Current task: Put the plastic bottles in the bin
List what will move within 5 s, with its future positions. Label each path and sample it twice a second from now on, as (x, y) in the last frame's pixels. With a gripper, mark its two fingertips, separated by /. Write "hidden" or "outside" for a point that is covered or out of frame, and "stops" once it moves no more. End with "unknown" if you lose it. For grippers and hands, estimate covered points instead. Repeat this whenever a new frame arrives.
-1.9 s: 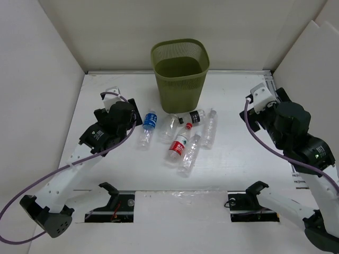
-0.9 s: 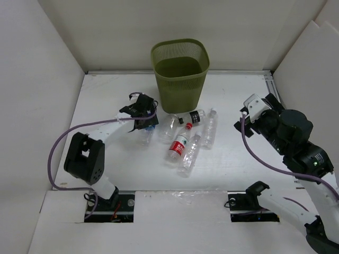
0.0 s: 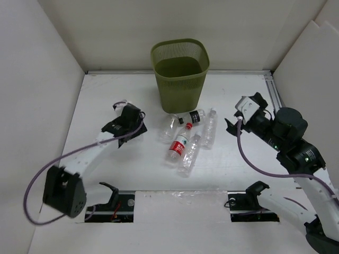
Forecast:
blue-label bottle: hidden (137, 86) (161, 89) (161, 91) (170, 83) (185, 69) (178, 80) (173, 85) stops
clear wide-mouth bottle: (169, 128) (169, 128) (169, 128) (169, 128) (169, 128) (169, 128) (169, 128) (169, 128) (169, 128) (168, 127) (176, 112)
robot's left gripper: (131, 134)/(142, 129) (141, 98)/(152, 102) (160, 97)/(167, 107) (165, 98)/(171, 108) (148, 85)/(165, 96) (146, 97)/(164, 99) (155, 112)/(173, 114) (158, 124)/(176, 126) (159, 130)/(176, 132) (161, 132)/(173, 133) (167, 119)/(182, 123)
robot's right gripper: (224, 118)/(240, 97) (187, 107)/(195, 80) (167, 101)/(170, 74) (156, 97)/(156, 73) (159, 68)/(159, 56) (188, 31)/(192, 23) (193, 36)/(202, 20) (203, 85)/(214, 60) (203, 102)/(212, 78) (204, 105)/(213, 81) (193, 110)/(200, 87)

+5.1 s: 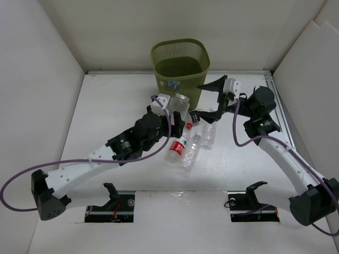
clear wide-mouth bottle: (178, 108) (173, 103) (175, 101) (182, 86) (194, 45) (181, 68) hidden hidden hidden hidden hidden
red-label bottle with red cap: (179, 144) (179, 144) (179, 144) (179, 144) (179, 144) (179, 144) (180, 144) (178, 143) (170, 143) (159, 103) (166, 96)
robot's left gripper: (168, 117)/(183, 121) (165, 108)/(180, 115) (169, 104)/(183, 114) (168, 103)/(186, 116) (159, 106)/(180, 113) (161, 120)/(182, 124) (168, 136)/(187, 143) (169, 148)/(183, 153) (168, 152)/(175, 154) (159, 118)/(167, 118) (165, 106)/(172, 110)
robot's right gripper: (192, 110)/(197, 87) (186, 103)/(187, 78) (178, 110)/(173, 86) (171, 111)/(165, 93) (183, 56)/(185, 34) (182, 54)/(187, 40) (208, 53)/(219, 29) (208, 96)/(218, 74) (207, 99)/(216, 77) (187, 105)/(191, 81) (177, 103)/(176, 81)

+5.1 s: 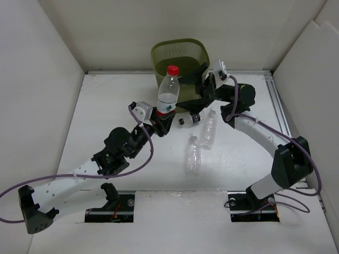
red-label bottle with red cap: (167, 96) (171, 95) (192, 45) (178, 64) (177, 76) stops
clear bottle with white cap: (193, 157) (193, 157) (193, 157) (193, 157) (189, 155) (191, 155) (188, 142) (176, 111) (177, 97) (178, 95) (180, 70)
robot's left gripper: (166, 106)/(174, 110) (168, 104)/(179, 110) (161, 110)/(182, 116) (167, 129)/(187, 133) (179, 157)/(199, 160) (184, 162)/(202, 163) (188, 169)/(195, 170) (174, 125)/(182, 125) (174, 107)/(182, 110) (175, 105)/(183, 109) (166, 107)/(190, 112)
robot's right gripper: (176, 104)/(174, 81) (161, 102)/(158, 95) (183, 43)/(185, 29) (176, 52)/(182, 38) (224, 57)/(240, 34) (219, 81)/(232, 62) (219, 84)/(232, 63) (204, 89)/(210, 66) (186, 100)/(186, 76) (171, 104)/(168, 84) (173, 69)/(173, 55)

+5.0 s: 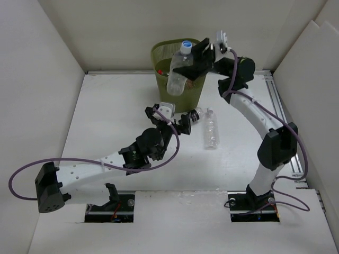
clear bottle with white cap: (180, 69) (187, 55) (181, 79) stops
clear bottle with white cap: (211, 129) (211, 129) (211, 129) (211, 129) (212, 128) (211, 126) (221, 100) (194, 85) (182, 76) (185, 81) (192, 39)
robot's left gripper: (166, 107)/(190, 112) (168, 122)/(189, 126) (176, 122)/(195, 129) (206, 120)/(226, 123) (203, 133)/(221, 134) (210, 137)/(217, 137) (213, 117)/(222, 120) (187, 99)/(196, 104) (178, 89)/(188, 94) (180, 89)/(190, 95) (165, 93)/(189, 100)
robot's right gripper: (173, 68)/(173, 55) (181, 50)/(187, 37) (220, 48)/(233, 29) (248, 79)/(269, 64) (256, 83)/(279, 68) (254, 84)/(276, 68) (248, 83)/(267, 65) (222, 81)/(233, 57) (188, 86)/(190, 62) (177, 80)/(176, 71) (183, 41)/(186, 26)

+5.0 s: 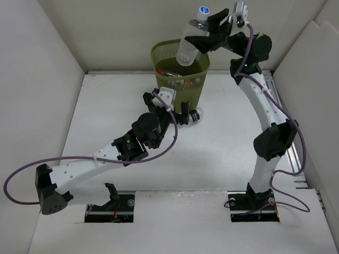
clear bottle with white cap: (192, 37) (190, 55) (178, 68) stops
small black-label bottle: (192, 117) (192, 117) (192, 117) (192, 117) (192, 118) (191, 117) (215, 116) (214, 92) (197, 79) (198, 85) (197, 76)
robot's left gripper: (164, 95)/(189, 102) (165, 110)/(187, 117) (174, 108)/(190, 120) (185, 111)/(197, 122) (183, 119)/(194, 129) (188, 122)/(191, 124) (206, 122)/(211, 126) (206, 99)/(213, 102) (190, 83)/(198, 87) (193, 91)/(200, 96) (186, 85)/(202, 96)
robot's right gripper: (184, 37)/(188, 23) (180, 49)/(187, 35) (232, 79)/(249, 54) (231, 93)/(247, 70) (232, 96)/(248, 72) (232, 97)/(249, 73) (236, 96)/(252, 75) (239, 97)/(258, 71) (212, 90)/(219, 67) (196, 93)/(198, 67) (192, 85)/(192, 71)

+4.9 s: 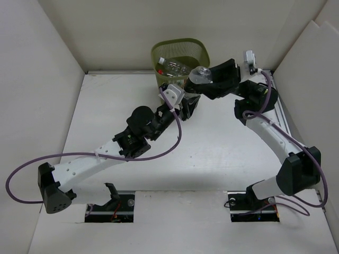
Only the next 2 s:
small black-label bottle: (197, 83) (198, 52) (195, 64) (194, 72) (194, 72)
robot's left gripper: (191, 89)/(199, 94) (174, 88)/(197, 97) (155, 111)/(177, 112) (148, 116)/(171, 113) (121, 97)/(144, 89)
robot's right gripper: (193, 84)/(193, 73) (195, 58)/(198, 43) (179, 50)/(186, 35) (210, 42)/(224, 22) (234, 82)/(257, 61)

